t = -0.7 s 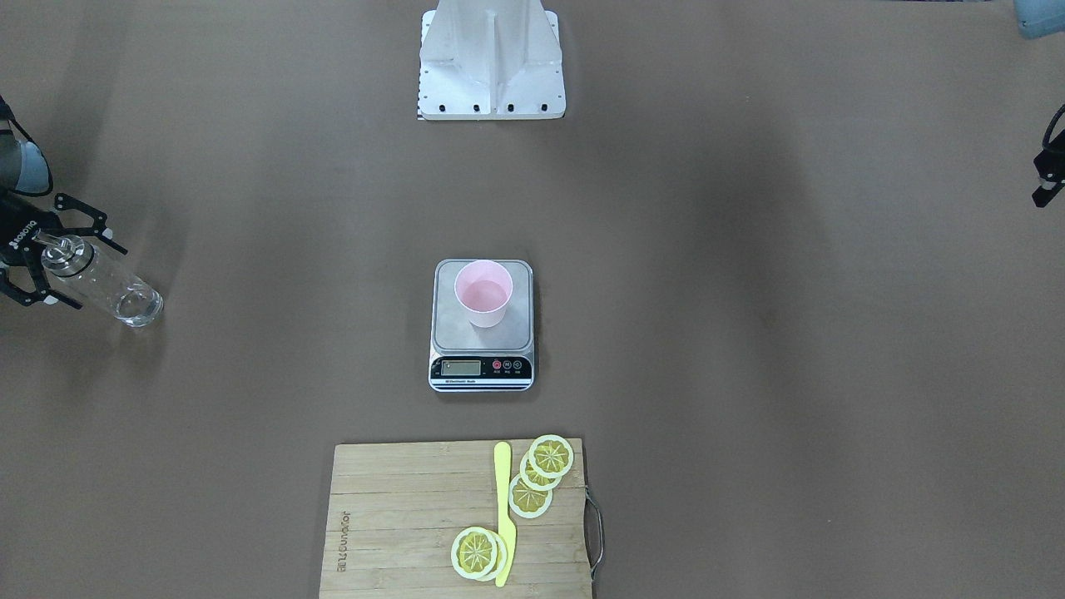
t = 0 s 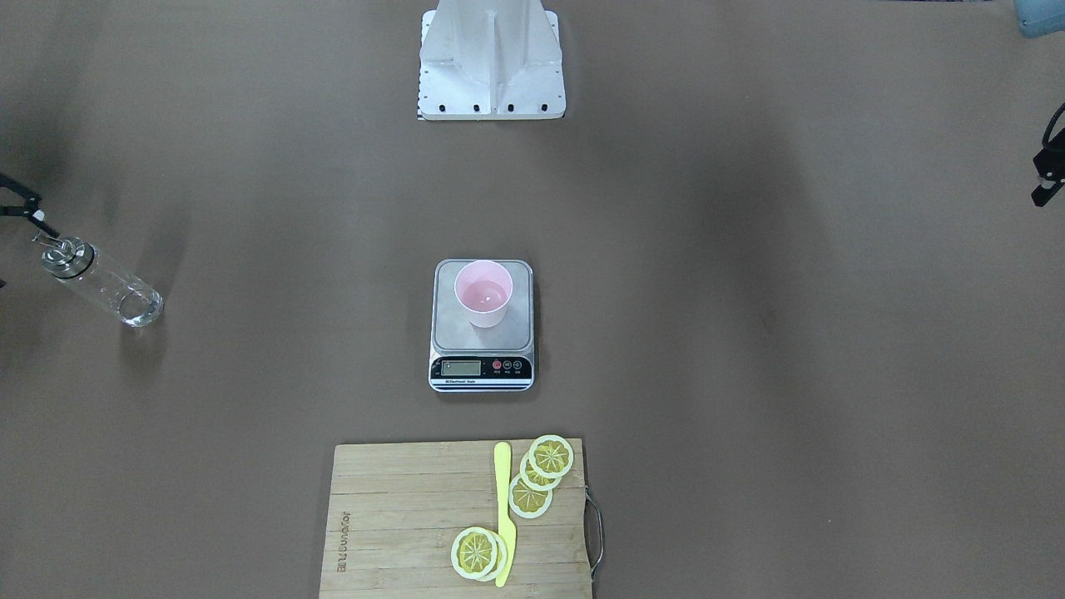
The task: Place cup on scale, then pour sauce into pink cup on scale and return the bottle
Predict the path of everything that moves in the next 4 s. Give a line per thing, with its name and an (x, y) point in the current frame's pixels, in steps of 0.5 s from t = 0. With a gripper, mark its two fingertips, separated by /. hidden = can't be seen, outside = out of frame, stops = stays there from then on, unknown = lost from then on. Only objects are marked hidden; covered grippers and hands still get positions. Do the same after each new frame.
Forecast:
robot's left gripper: outside/(1031, 205) outside/(1030, 205) outside/(1030, 205) outside/(1013, 200) outside/(1010, 213) (1059, 205)/(1003, 200) outside/(1020, 185) outside/(1022, 183) outside/(1026, 184)
robot's right gripper: (57, 238)/(7, 284) outside outside outside outside outside outside outside outside

